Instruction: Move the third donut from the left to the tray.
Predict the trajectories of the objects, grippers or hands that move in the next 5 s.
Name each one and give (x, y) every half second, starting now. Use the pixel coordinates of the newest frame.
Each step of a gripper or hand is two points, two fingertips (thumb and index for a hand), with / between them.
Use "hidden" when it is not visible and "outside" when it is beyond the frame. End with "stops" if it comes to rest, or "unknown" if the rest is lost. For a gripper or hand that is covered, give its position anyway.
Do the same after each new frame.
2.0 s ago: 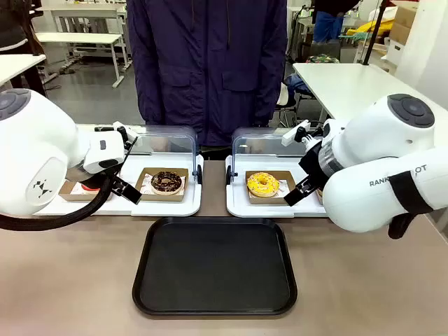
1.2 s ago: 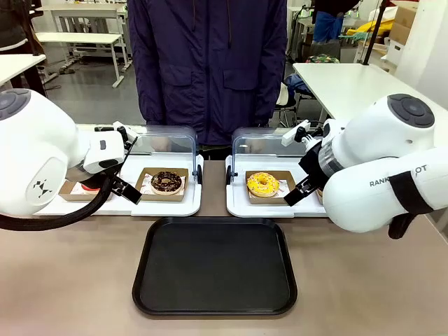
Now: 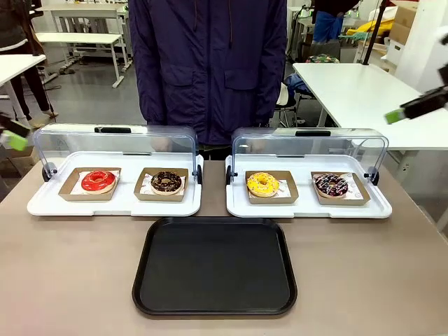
robot's left gripper: (30, 150)/(34, 137) outside outside outside stops
robot's right gripper: (402, 110)/(387, 118) outside/(447, 126) outside outside stops

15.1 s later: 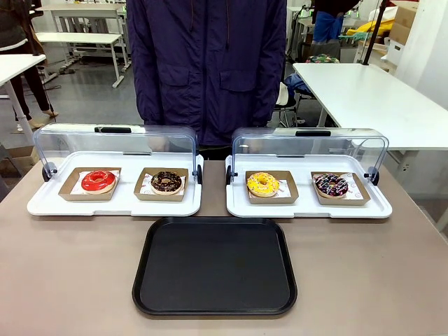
hand on the right: (249, 152)/(253, 160) (251, 152)/(256, 160) (253, 152)/(258, 160) (252, 152)/(257, 160) (251, 152)/(255, 160) (251, 152)/(255, 160) (251, 152)/(255, 160) (251, 152)/(255, 160) (251, 152)/(255, 160) (251, 152)/(255, 160) (255, 142)/(260, 153)

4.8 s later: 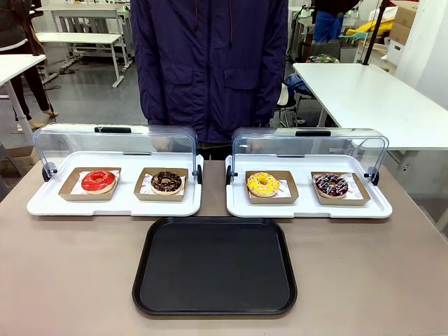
hand on the left: (171, 150)/(165, 158) (169, 150)/(163, 158) (164, 151)/(158, 159) (153, 152)/(148, 160) (160, 151)/(154, 159) (166, 151)/(160, 159) (171, 150)/(166, 158) stops
hand on the right: (251, 152)/(255, 160) (262, 127)/(266, 143) (266, 114)/(272, 133) (262, 118)/(271, 134) stops
robot's right gripper: outside outside outside outside outside outside outside (409, 59)/(417, 67) (392, 67)/(400, 75) (374, 82)/(381, 94) (315, 127)/(318, 147)

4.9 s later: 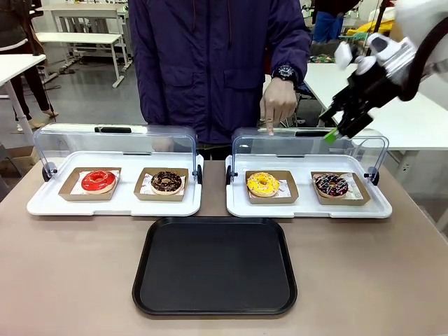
robot's right gripper: (322, 120)/(326, 139) (297, 149)/(300, 174) (297, 153)/(299, 178) (293, 168)/(298, 196) (289, 177)/(295, 206) (288, 179)/(293, 206) (286, 181)/(291, 207) (287, 197)/(287, 202) (287, 200)/(287, 201) stops

